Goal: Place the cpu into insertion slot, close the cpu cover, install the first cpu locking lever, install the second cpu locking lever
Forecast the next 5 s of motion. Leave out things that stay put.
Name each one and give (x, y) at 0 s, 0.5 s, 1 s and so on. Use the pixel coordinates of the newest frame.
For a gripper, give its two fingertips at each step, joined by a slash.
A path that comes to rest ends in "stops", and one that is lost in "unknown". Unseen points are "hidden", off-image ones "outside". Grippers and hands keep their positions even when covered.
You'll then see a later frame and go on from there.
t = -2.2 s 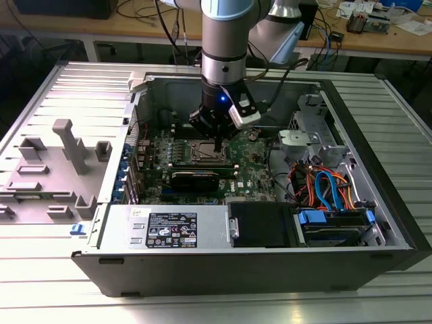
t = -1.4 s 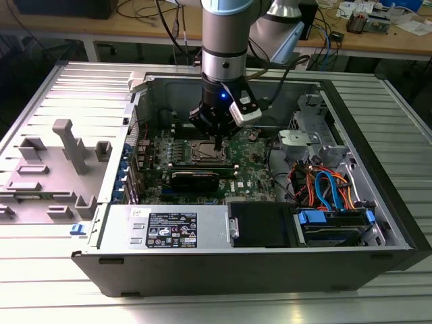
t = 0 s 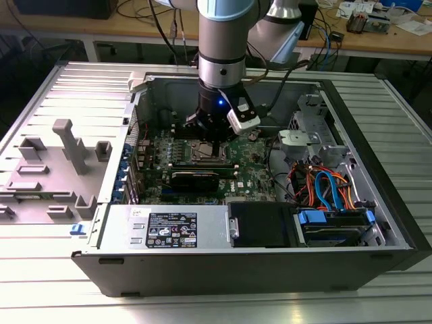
gripper: (215, 153)/(215, 153) (210, 153)/(209, 153) (209, 153)/(209, 153) (209, 153)/(209, 153) (209, 153)/(209, 153) (207, 153)/(207, 153) (205, 156)/(205, 156) (202, 155)/(202, 155) (201, 156)/(201, 156) (198, 157)/(197, 157) (197, 157)/(196, 157)

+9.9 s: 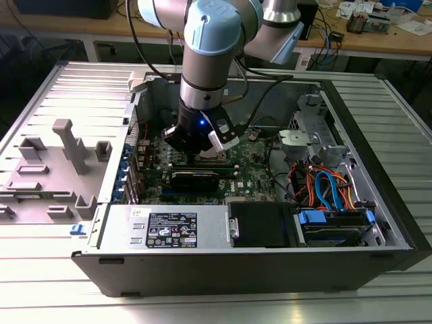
gripper: (191, 160)/(190, 160) (191, 158)/(190, 158) (191, 152)/(190, 152) (191, 148)/(190, 148) (191, 148)/(190, 148) (199, 145)/(199, 145) (201, 144)/(201, 144) (203, 144)/(202, 144) (204, 145)/(203, 145) stops

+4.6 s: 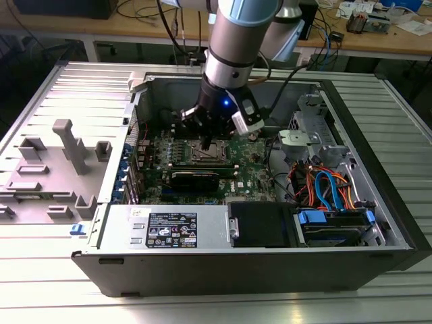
gripper: (205, 146)/(205, 146) (206, 147)/(205, 147) (206, 150)/(205, 150) (204, 152)/(204, 152) (200, 154)/(200, 154) (199, 156)/(198, 156) (195, 156)/(195, 156) stops

